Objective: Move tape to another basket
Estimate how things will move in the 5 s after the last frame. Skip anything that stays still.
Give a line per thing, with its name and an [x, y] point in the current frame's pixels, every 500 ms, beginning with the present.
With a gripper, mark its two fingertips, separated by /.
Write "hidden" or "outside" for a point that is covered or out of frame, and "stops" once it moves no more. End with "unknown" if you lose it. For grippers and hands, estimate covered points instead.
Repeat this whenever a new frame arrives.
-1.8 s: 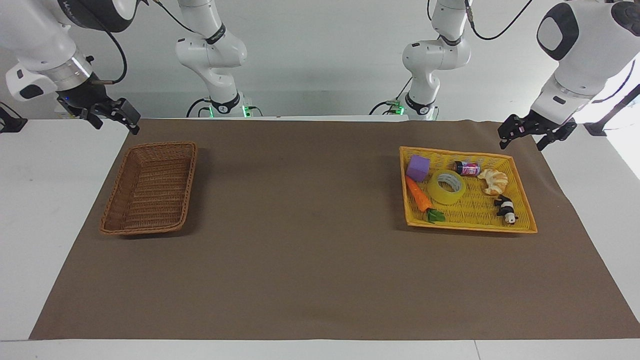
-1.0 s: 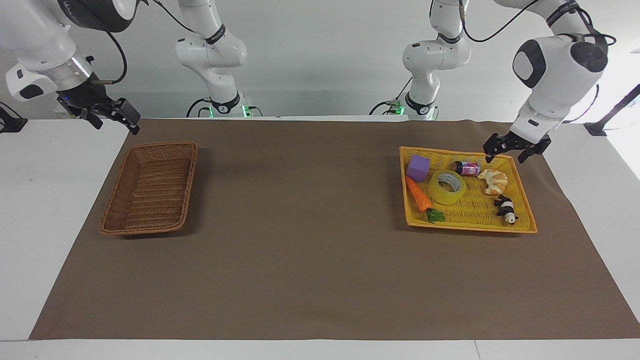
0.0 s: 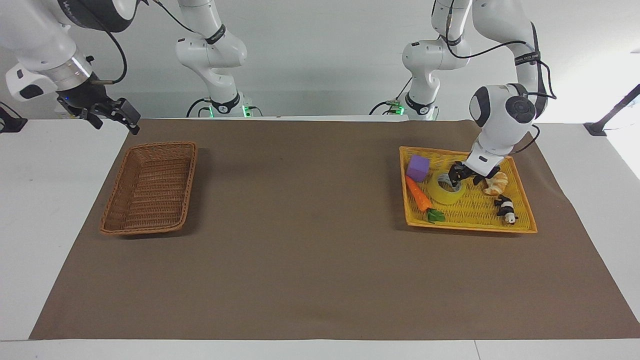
yellow tape roll: [447, 187] [447, 187] [444, 185] [446, 178] [377, 168] [349, 162] [343, 158] stops
robot's left gripper: [455, 185]/[475, 183] [450, 187]/[466, 185] [451, 189]/[457, 189] [462, 184]/[468, 184] [381, 174]/[387, 174] [355, 169]/[361, 169] [350, 165]/[356, 165] stops
robot's right gripper: [101, 126]/[135, 131] [101, 126]/[135, 131] [101, 126]/[135, 131] [101, 126]/[135, 131] [101, 126]/[135, 131] [101, 126]/[135, 131] [119, 126]/[154, 129] [187, 139]/[214, 127] [232, 144]/[249, 124] [268, 154]/[283, 134] [310, 153]/[329, 135]

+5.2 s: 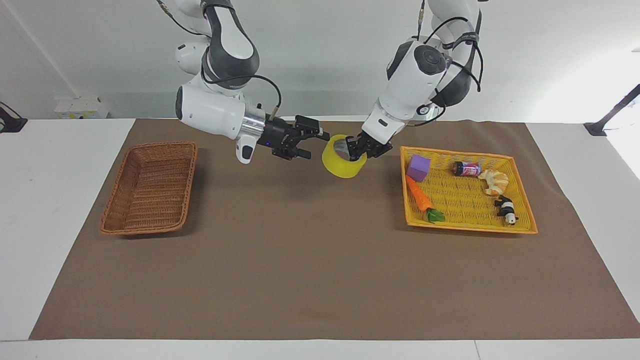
yellow tape roll: [344, 156] [344, 156] [344, 156] [345, 156] [346, 156] [346, 158] [310, 165] [245, 165] [178, 155] [165, 162] [162, 172]
robot's left gripper: [353, 163]/[359, 163] [353, 163]/[359, 163] [353, 163]/[360, 163] [353, 163]/[360, 163] [355, 163]/[362, 163] [353, 163]/[365, 162] [381, 132]/[408, 131] [485, 139]/[513, 136] [526, 135]/[554, 132] [524, 135]/[553, 133] [522, 139]/[553, 137]
robot's right gripper: [311, 155]/[328, 138] [316, 156]/[332, 141] [317, 156]/[333, 141] [322, 153]/[339, 137] [328, 152]/[338, 143] [328, 154]/[338, 144] [312, 159]/[322, 150] [225, 160]/[231, 152] [158, 149]/[163, 140] [146, 158]/[151, 150] [147, 170]/[153, 163]

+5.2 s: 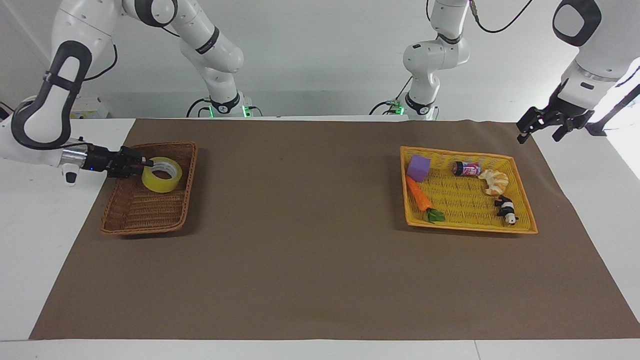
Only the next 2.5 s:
robot's left gripper: [523, 140]/[556, 138] [520, 135]/[555, 134] [515, 138]/[550, 136] [514, 139]/[550, 138] [509, 140]/[543, 141] [507, 140]/[540, 141]
robot's right gripper: [147, 172]/[153, 164] [134, 179]/[150, 163] [116, 174]/[142, 157] [128, 142]/[161, 134] [124, 123]/[159, 122] [118, 125]/[155, 125]

